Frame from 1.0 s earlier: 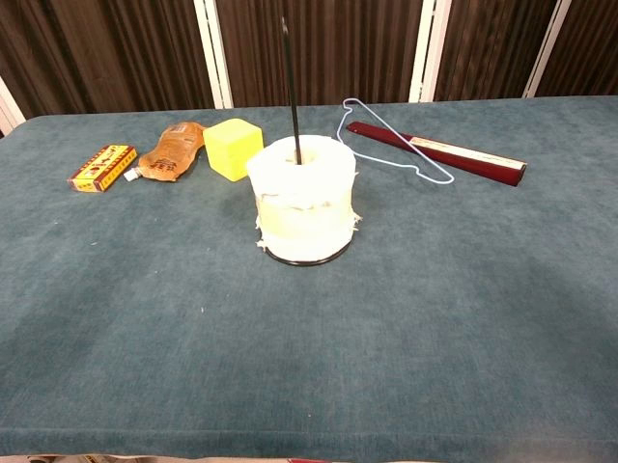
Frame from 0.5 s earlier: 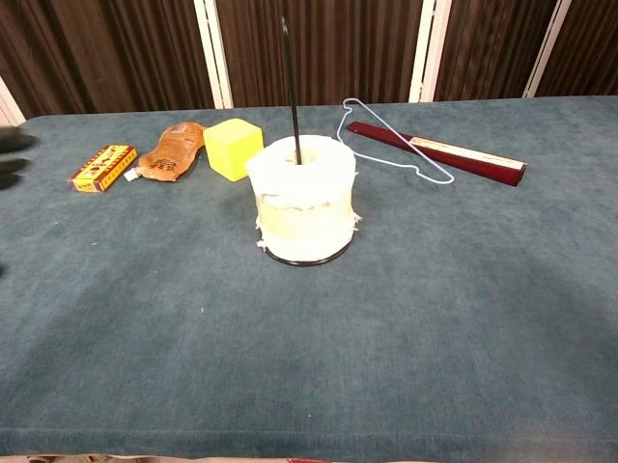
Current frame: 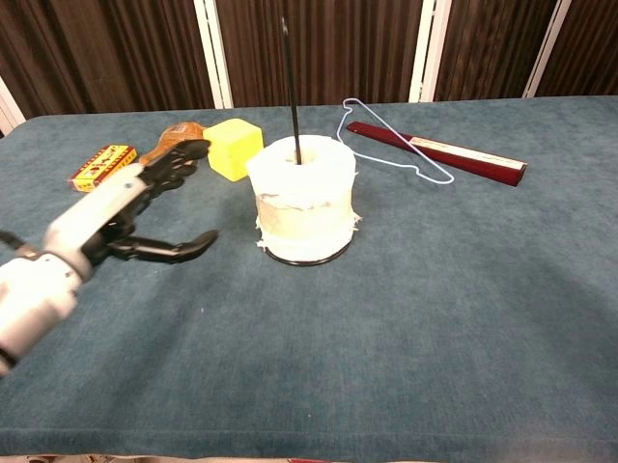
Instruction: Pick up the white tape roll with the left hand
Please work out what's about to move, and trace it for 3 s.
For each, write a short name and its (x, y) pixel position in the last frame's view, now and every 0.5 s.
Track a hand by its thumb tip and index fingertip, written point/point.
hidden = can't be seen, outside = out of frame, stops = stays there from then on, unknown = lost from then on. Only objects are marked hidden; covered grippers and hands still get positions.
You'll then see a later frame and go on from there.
white tape roll: (304, 198) (304, 198) (308, 197) (323, 195) (315, 101) (273, 9) (143, 37)
black wire roll stand: (301, 177) (301, 177) (301, 177) (317, 175) (324, 165) (344, 162) (344, 162)
left robot hand: (217, 233)/(210, 144) (267, 207)/(250, 138) (308, 198)/(284, 139) (323, 187)/(303, 143) (318, 124)/(295, 68) outside outside

